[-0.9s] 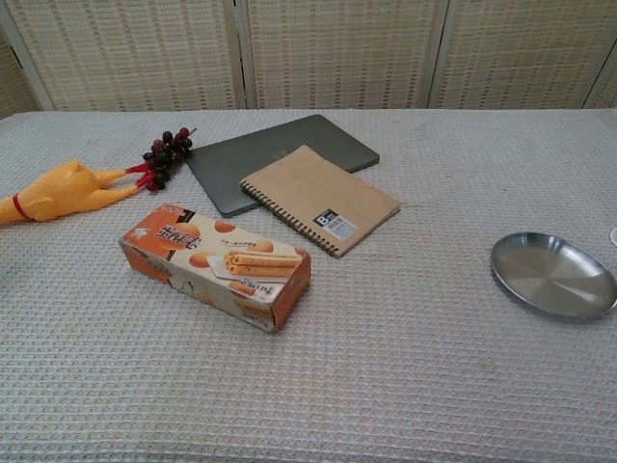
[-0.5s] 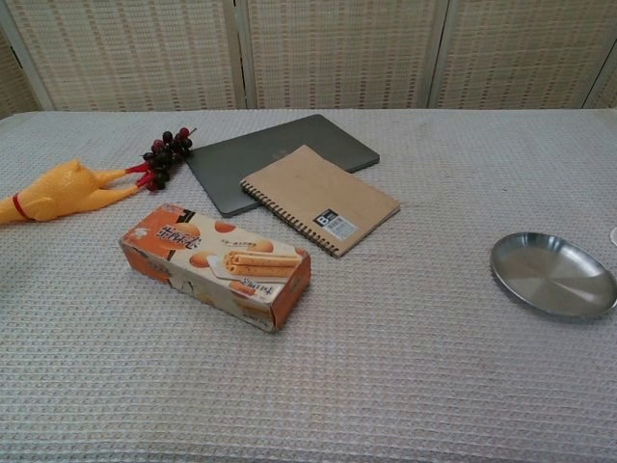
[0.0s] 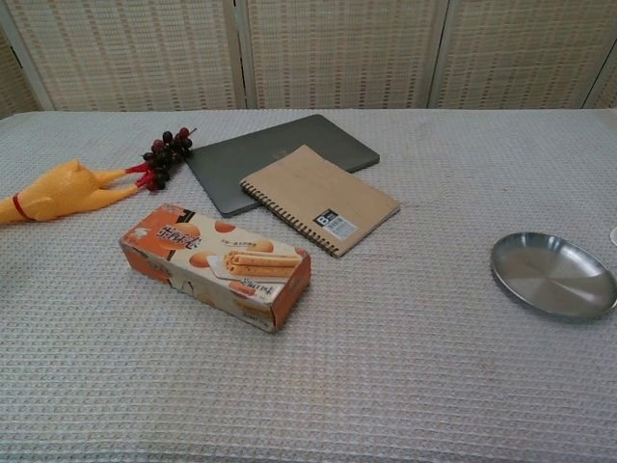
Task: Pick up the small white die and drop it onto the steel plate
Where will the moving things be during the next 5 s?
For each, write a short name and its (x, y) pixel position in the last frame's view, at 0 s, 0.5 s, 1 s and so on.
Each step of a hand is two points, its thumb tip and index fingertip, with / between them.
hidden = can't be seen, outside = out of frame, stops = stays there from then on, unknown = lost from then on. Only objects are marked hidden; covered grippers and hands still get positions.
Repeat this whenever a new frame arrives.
small white die: hidden hidden hidden hidden (570, 277) (529, 277) (520, 277) (520, 277) (520, 277) (520, 277) hidden
white paper cup with blue stripe: (615, 236) (615, 236) (615, 236) (615, 236) (615, 236) (615, 236) (615, 236) (615, 232) (607, 216) (576, 232) (560, 257)
right robot hand: outside outside outside outside (600, 267)/(566, 236) outside outside outside outside (590, 243)/(556, 209) (572, 269)/(537, 238)

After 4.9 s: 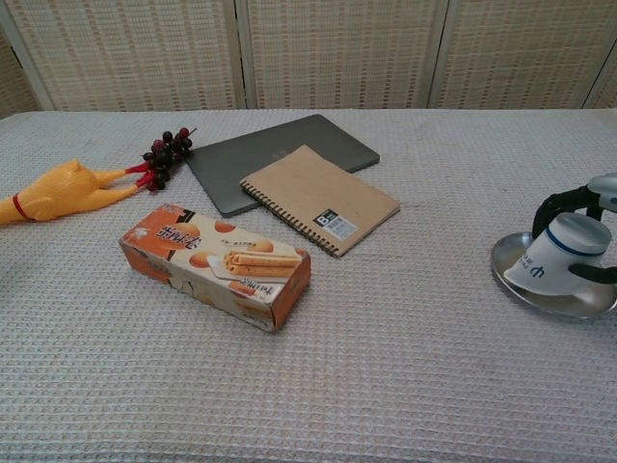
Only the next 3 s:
round steel plate: (555, 275) (559, 276) (561, 283) (563, 288) stops
white paper cup with blue stripe: (559, 257) (564, 259) (566, 260) (572, 272) (569, 268) (582, 247) (611, 234)
right robot hand: (571, 268)/(536, 237) (576, 271)/(542, 240) (578, 274)/(544, 242) (584, 286)/(548, 253) (580, 282)/(545, 248) (573, 269)/(541, 236) outside

